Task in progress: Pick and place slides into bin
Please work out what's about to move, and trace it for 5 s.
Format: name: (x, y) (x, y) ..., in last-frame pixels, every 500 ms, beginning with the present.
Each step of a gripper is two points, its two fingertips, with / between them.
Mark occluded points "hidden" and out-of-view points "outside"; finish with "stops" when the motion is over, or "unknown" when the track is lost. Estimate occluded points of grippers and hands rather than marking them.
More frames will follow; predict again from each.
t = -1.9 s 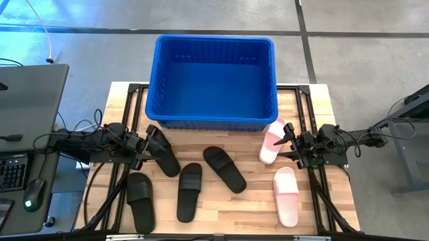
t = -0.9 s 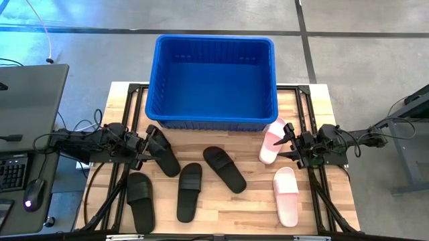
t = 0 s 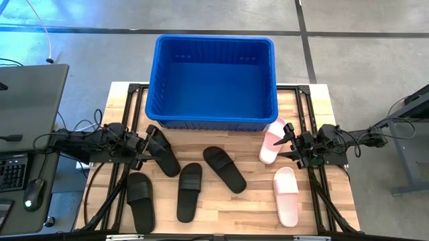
left gripper: (164, 149)/(160, 159) (161, 145)/(158, 155) (159, 140)/(155, 151) stops
right gripper: (273, 145)/(277, 154) (275, 142)/(279, 152) (277, 139)/(281, 149) (267, 139)/(271, 149) (249, 139)/(253, 149) (240, 149)/(243, 159) (238, 162)/(240, 171) (235, 157)/(235, 167) (242, 157)/(242, 166) (269, 151)/(268, 161) (271, 148)/(269, 158)

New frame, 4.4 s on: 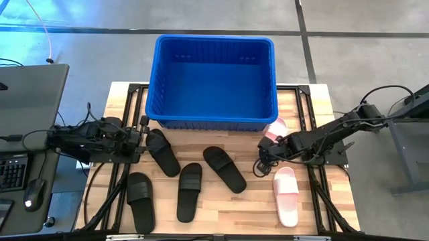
pink slide: (272, 141) (272, 141) (272, 141) (272, 141) (272, 141) (267, 152) (257, 171) (234, 175) (230, 107) (238, 89) (243, 92)
right gripper: (268, 152)/(268, 162) (271, 149)/(269, 159) (273, 145)/(270, 156) (275, 143)/(271, 153) (273, 143)/(271, 149) (268, 153)/(267, 158) (260, 169)/(259, 174) (241, 174)/(242, 179) (232, 110)/(233, 115) (236, 92)/(237, 96) (241, 93)/(242, 97)

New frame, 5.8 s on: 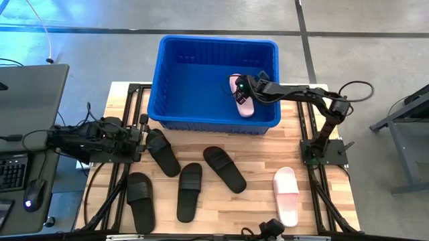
black slide: (163, 153) (163, 153) (163, 153) (163, 153) (163, 153) (163, 153) (163, 153) (162, 152) (159, 152) (157, 155) (169, 146)
left gripper: (160, 135)/(158, 147) (160, 135)/(158, 147) (157, 151)/(152, 161) (151, 150)/(145, 160) (155, 140)/(150, 151) (168, 154)/(162, 165) (161, 155)/(154, 166) (162, 154)/(157, 165) (160, 154)/(157, 163) (158, 156)/(156, 161) (166, 147)/(164, 152)
right gripper: (240, 92)/(242, 103) (237, 86)/(235, 98) (238, 130)/(237, 142) (243, 164)/(246, 175) (244, 166)/(247, 177) (245, 165)/(248, 177) (245, 165)/(248, 177) (244, 164)/(247, 175) (244, 164)/(247, 175) (244, 164)/(247, 175) (248, 169)/(251, 180)

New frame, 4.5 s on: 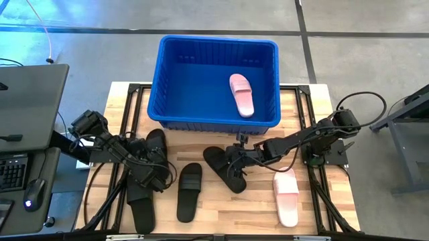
black slide: (157, 155) (169, 146) (182, 137) (189, 118) (189, 84) (180, 81) (177, 85) (178, 88) stops
left gripper: (158, 156)/(156, 161) (166, 147)/(164, 152) (174, 138)/(172, 143) (180, 119)/(179, 123) (185, 84)/(185, 88) (178, 78)/(179, 83) (176, 79)/(178, 87) (180, 75)/(183, 85) (186, 73)/(189, 85) (194, 81)/(196, 93) (194, 82)/(196, 95)
right gripper: (244, 164)/(247, 175) (248, 169)/(251, 180) (252, 173)/(254, 184) (254, 176)/(256, 187) (255, 176)/(257, 187) (255, 176)/(257, 187) (255, 175)/(257, 187) (262, 177)/(264, 188) (272, 179)/(273, 191) (284, 186)/(284, 198) (286, 189)/(284, 201)

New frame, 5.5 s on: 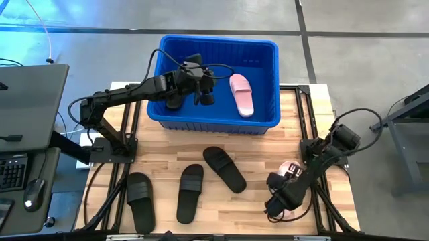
pink slide: (288, 190) (288, 187) (265, 194) (249, 164) (243, 109) (239, 79) (238, 83) (236, 87) (234, 93) (230, 101) (230, 102)
left gripper: (193, 90)/(196, 105) (193, 90)/(196, 105) (193, 93)/(194, 109) (191, 95)/(191, 110) (188, 97)/(188, 110) (187, 98)/(187, 111) (189, 99)/(188, 112) (190, 100)/(188, 113) (180, 106)/(177, 119) (154, 119)/(147, 132) (147, 133)/(139, 145)
right gripper: (288, 189)/(284, 199) (286, 190)/(284, 195) (265, 195)/(265, 200) (249, 165)/(250, 170) (243, 112)/(243, 116) (238, 81)/(238, 86) (237, 86)/(236, 91) (235, 90)/(235, 95) (234, 94)/(233, 101) (232, 95)/(229, 108) (239, 130)/(239, 143)

